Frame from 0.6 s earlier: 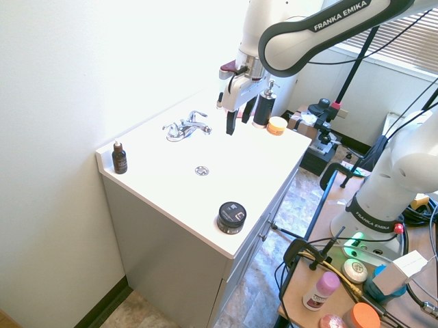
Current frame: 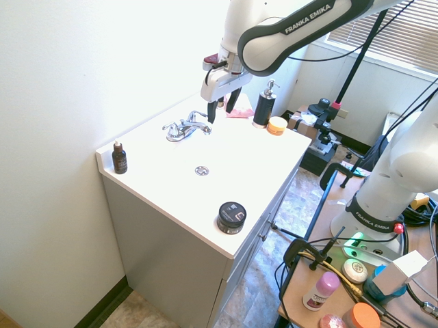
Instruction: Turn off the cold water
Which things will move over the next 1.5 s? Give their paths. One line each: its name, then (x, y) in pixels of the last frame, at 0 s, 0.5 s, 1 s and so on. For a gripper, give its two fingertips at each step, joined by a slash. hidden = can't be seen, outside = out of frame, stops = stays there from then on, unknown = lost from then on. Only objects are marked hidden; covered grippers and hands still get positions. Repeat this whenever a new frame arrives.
robot gripper: (211, 123)/(228, 113) (201, 118)/(218, 108) (201, 118)/(219, 109) (203, 113)/(220, 104)

